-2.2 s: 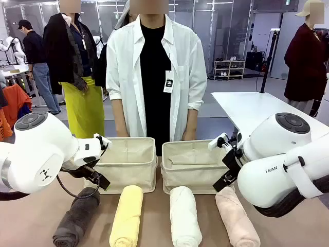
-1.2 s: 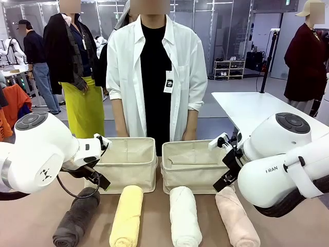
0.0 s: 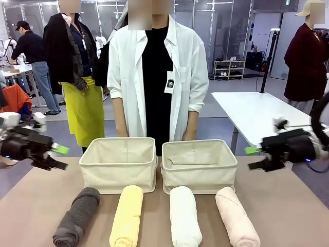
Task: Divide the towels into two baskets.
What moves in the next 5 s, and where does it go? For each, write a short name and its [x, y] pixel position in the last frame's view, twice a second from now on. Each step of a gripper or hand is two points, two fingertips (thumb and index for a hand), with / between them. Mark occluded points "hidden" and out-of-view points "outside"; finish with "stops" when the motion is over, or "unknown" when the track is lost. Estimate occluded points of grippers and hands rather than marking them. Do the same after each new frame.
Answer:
hand on the left: [129, 150]/[125, 157] [129, 150]/[125, 157] [129, 149]/[125, 157] [135, 148]/[131, 155] [143, 145]/[139, 154] [145, 144]/[141, 152] [144, 143]/[140, 151] [135, 144]/[131, 152] [127, 145]/[123, 154] stops
hand on the right: [182, 148]/[186, 156] [182, 148]/[186, 156] [182, 148]/[186, 156] [186, 135]/[189, 142] [193, 120]/[195, 125] [196, 124]/[204, 138] [196, 124]/[203, 138] [194, 126]/[201, 140] [191, 127]/[199, 142] [189, 127]/[197, 142] [187, 127]/[196, 142]
robot's left gripper: [66, 153]/[66, 167] outside outside stops
robot's right gripper: [249, 167]/[247, 152] [316, 177]/[316, 156] [324, 189]/[324, 166] [324, 188]/[324, 166] [324, 188]/[324, 166] [324, 188]/[324, 166] [322, 188]/[321, 166] [290, 172]/[276, 156] [256, 182]/[234, 175] [253, 193]/[229, 190] [245, 204]/[220, 203]

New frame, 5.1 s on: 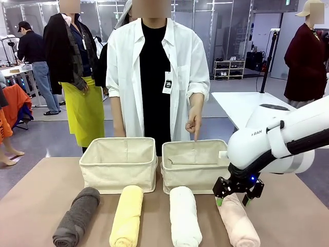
rolled pink towel: [237, 218] [239, 219] [241, 219] [238, 206] [229, 170] [225, 157] [215, 148] [203, 145] [197, 150] [196, 154] [192, 162]
hand on the right: [187, 127]/[195, 142] [187, 127]/[196, 141] [187, 127]/[196, 141] [187, 127]/[196, 141] [187, 127]/[196, 141] [187, 127]/[196, 140] [187, 127]/[196, 140] [186, 130]/[194, 143] [185, 138]/[190, 148] [184, 146]/[187, 154] [184, 147]/[187, 155]
robot's right gripper: [244, 206]/[220, 205] [239, 211]/[217, 212] [233, 212]/[221, 213] [234, 201]/[225, 203] [215, 162]/[211, 168] [207, 157]/[205, 165] [203, 147]/[201, 155] [189, 144]/[189, 151] [186, 150]/[186, 156] [187, 148]/[187, 162] [186, 147]/[185, 160]

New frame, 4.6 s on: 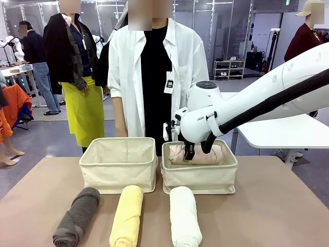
rolled pink towel: [196, 154] [191, 164] stops
hand on the left: [126, 146]/[123, 154] [127, 147]/[124, 155] [127, 147]/[124, 155] [128, 148]/[125, 156] [129, 149]/[125, 156] [130, 149]/[126, 157] [130, 149]/[126, 157] [132, 147]/[129, 155] [134, 142]/[129, 151] [136, 134]/[128, 146] [136, 129]/[126, 142]
hand on the right: [184, 146]/[187, 154] [184, 147]/[187, 155] [184, 147]/[188, 155] [185, 148]/[189, 156] [186, 148]/[190, 156] [187, 149]/[190, 156] [187, 149]/[190, 156] [188, 148]/[191, 156] [192, 148]/[195, 156] [201, 147]/[204, 156] [205, 147]/[208, 156]
robot's right gripper: [186, 149]/[186, 161] [186, 146]/[185, 161] [185, 149]/[185, 160] [185, 149]/[185, 160] [190, 142]/[189, 154] [212, 145]/[206, 152] [254, 165]/[250, 160] [306, 183]/[307, 170] [307, 186]/[309, 173] stops

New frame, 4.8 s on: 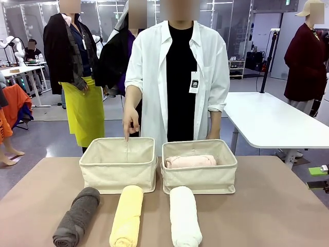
rolled dark gray towel: [77, 218] [77, 218] [77, 218] [77, 218] [77, 218] [77, 218] [77, 218] [77, 218] [77, 218] [76, 217] [69, 190]
hand on the left: [137, 130]/[127, 142] [135, 129]/[124, 141] [131, 129]/[122, 142] [128, 129]/[119, 143] [127, 130]/[118, 144] [127, 130]/[119, 145] [129, 130]/[120, 145] stops
hand on the right: [207, 147]/[210, 155] [203, 148]/[206, 156] [196, 148]/[199, 156] [188, 148]/[191, 156] [186, 148]/[189, 156] [186, 148]/[189, 156] stops
robot's left gripper: outside outside/[2, 165] [34, 173]/[33, 170] [63, 188]/[52, 184] [79, 190]/[61, 188] [80, 189]/[63, 187] [85, 198]/[63, 197] [86, 212]/[63, 211] [88, 220]/[72, 219] [84, 219]/[78, 218] [76, 195]/[67, 193]

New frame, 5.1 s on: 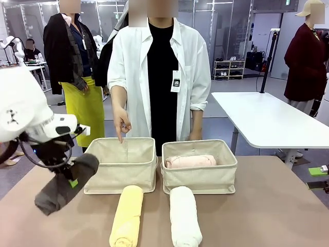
rolled dark gray towel: [67, 184] [84, 170] [84, 168] [95, 159] [112, 147] [120, 145] [122, 156] [123, 163] stops
hand on the left: [130, 128]/[121, 143] [130, 129]/[121, 143] [129, 129]/[121, 144] [131, 130]/[122, 144] [133, 131]/[126, 144] [134, 140]/[128, 150] [131, 146]/[127, 154] stops
robot's left gripper: [75, 188]/[67, 185] [85, 176]/[85, 167] [83, 182]/[84, 172] [95, 153]/[96, 145] [113, 146]/[115, 138] [121, 149]/[123, 141] [117, 152]/[121, 140] [115, 152]/[120, 138] [117, 153]/[122, 139] [117, 153]/[122, 139] [96, 147]/[99, 136]

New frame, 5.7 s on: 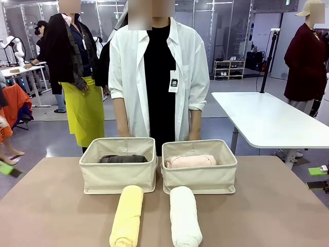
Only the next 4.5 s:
hand on the left: [131, 148]/[127, 156] [134, 146]/[130, 154] [140, 145]/[136, 153] [144, 144]/[140, 153] [146, 144]/[142, 152] [148, 144]/[144, 152] [139, 141]/[135, 150] [135, 142]/[131, 151] [132, 143]/[127, 152] [131, 143]/[127, 152]
hand on the right: [187, 147]/[190, 155] [189, 147]/[192, 155] [191, 132]/[193, 140] [193, 124]/[196, 133] [195, 126]/[201, 137] [197, 129]/[206, 142] [195, 129]/[205, 143] [192, 128]/[202, 142] stops
robot's left gripper: [7, 175]/[18, 177] outside outside stops
robot's right gripper: [308, 185]/[309, 172] [307, 185]/[309, 172] [307, 185]/[309, 172] [307, 185]/[309, 172] [287, 178]/[284, 165] [242, 177]/[230, 167] [212, 195]/[195, 189] [201, 203]/[183, 199] [193, 206]/[175, 202] [189, 211]/[176, 210]

